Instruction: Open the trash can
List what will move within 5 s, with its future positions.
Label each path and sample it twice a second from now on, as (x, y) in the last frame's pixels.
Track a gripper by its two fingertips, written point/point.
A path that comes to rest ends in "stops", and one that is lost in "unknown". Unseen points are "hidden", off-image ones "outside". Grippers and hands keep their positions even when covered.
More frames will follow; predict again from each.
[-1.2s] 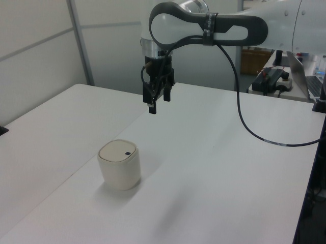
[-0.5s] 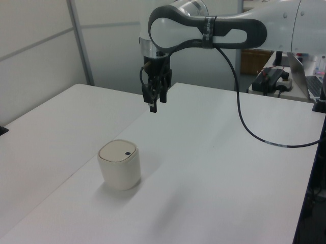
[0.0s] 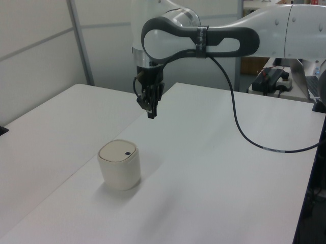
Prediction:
cream trash can lid: (118, 151) (118, 151) (118, 151) (118, 151) (118, 151) (118, 152) (117, 151) (112, 145) (105, 136) stops
gripper: (154, 116)/(151, 118) (137, 130)/(137, 130) (128, 147)/(128, 147) (126, 150)/(126, 151) (125, 153)/(125, 153) (125, 152)/(124, 153) (125, 153)/(125, 153) (125, 139)/(125, 139) (133, 125)/(129, 128) (152, 115)/(141, 127) (171, 101)/(158, 117)

